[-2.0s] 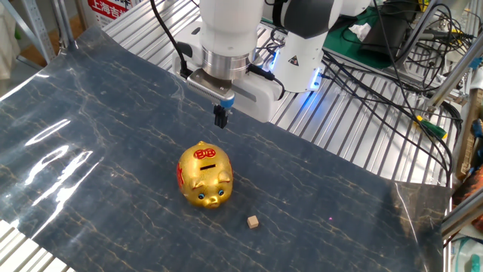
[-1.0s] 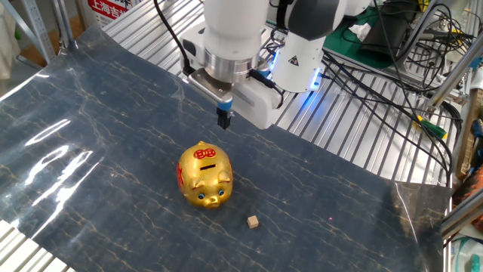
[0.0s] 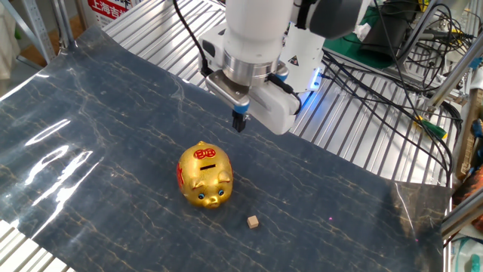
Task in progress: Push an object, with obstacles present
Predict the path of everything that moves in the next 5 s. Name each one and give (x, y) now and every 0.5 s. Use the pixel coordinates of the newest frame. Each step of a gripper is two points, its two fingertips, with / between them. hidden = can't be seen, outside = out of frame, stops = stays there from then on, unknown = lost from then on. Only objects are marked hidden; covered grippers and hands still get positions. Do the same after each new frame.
gripper: (238, 128)/(238, 128) (238, 128)/(238, 128) (239, 129)/(239, 129) (240, 129)/(240, 129) (253, 134)/(253, 134) (274, 148)/(274, 148) (279, 161)/(279, 161) (279, 173)/(279, 173) (279, 180)/(279, 180) (276, 190)/(276, 190) (275, 196)/(275, 196)

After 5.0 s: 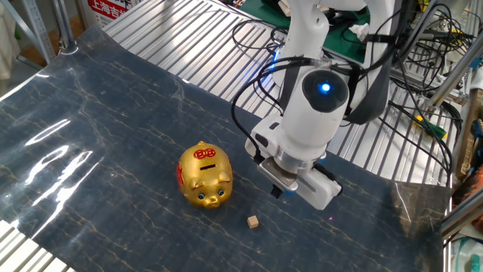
gripper: (275, 195)/(275, 195) (275, 197)/(275, 197) (276, 196)/(276, 196) (276, 196)/(276, 196) (276, 196)/(276, 196) (275, 202)/(275, 202) (271, 208)/(271, 208) (265, 211)/(265, 211) (262, 213)/(262, 213) (261, 214)/(261, 214) (260, 216)/(260, 216)

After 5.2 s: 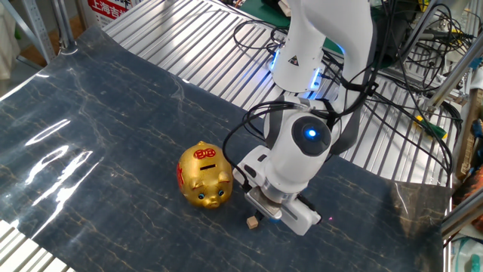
small wooden cube: (252, 222) (251, 224) (248, 227) (246, 227) (244, 227) (244, 227) (244, 227) (244, 227) (238, 233) (231, 240) (231, 240)
gripper: (259, 217)/(259, 217) (258, 222)/(258, 222) (257, 226)/(257, 226) (254, 227)/(254, 227) (255, 224)/(255, 224) (254, 219)/(254, 219) (252, 219)/(252, 219) (252, 219)/(252, 219) (247, 225)/(247, 225) (235, 231)/(235, 231) (235, 232)/(235, 232)

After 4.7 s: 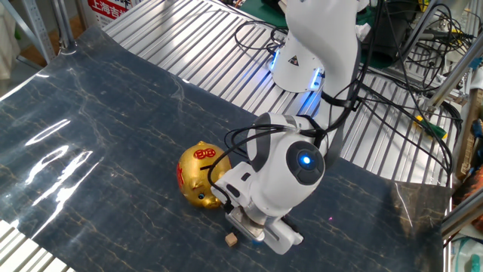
small wooden cube: (231, 240) (231, 240) (231, 240) (231, 240) (231, 240) (230, 240) (228, 239) (223, 236) stops
gripper: (234, 232)/(234, 232) (235, 232)/(235, 232) (248, 237)/(248, 237) (245, 240)/(245, 240) (243, 242)/(243, 242) (242, 245)/(242, 245) (237, 243)/(237, 243) (231, 241)/(231, 241) stops

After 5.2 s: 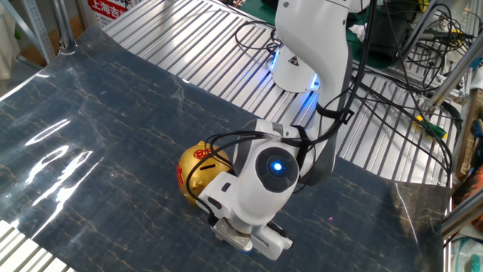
small wooden cube: (220, 235) (220, 235) hidden hidden (220, 233) (218, 234) (211, 235) (201, 236) (193, 236) hidden hidden
gripper: (228, 240)/(228, 240) (228, 240)/(228, 240) (230, 238)/(230, 238) (230, 235)/(230, 235) (229, 233)/(229, 233) (226, 232)/(226, 232) (219, 231)/(219, 231) (208, 232)/(208, 232) (200, 233)/(200, 233) (196, 235)/(196, 235) (187, 234)/(187, 234)

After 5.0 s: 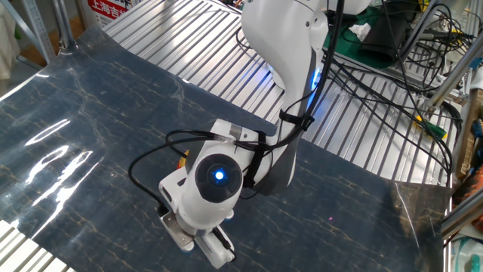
gripper: (187, 234)/(187, 234) (192, 237)/(192, 237) (188, 249)/(188, 249) (182, 252)/(182, 252) (183, 249)/(183, 249) (180, 244)/(180, 244) (171, 233)/(171, 233) (164, 225)/(164, 225) (160, 219)/(160, 219) (158, 213)/(158, 213) (157, 206)/(157, 206)

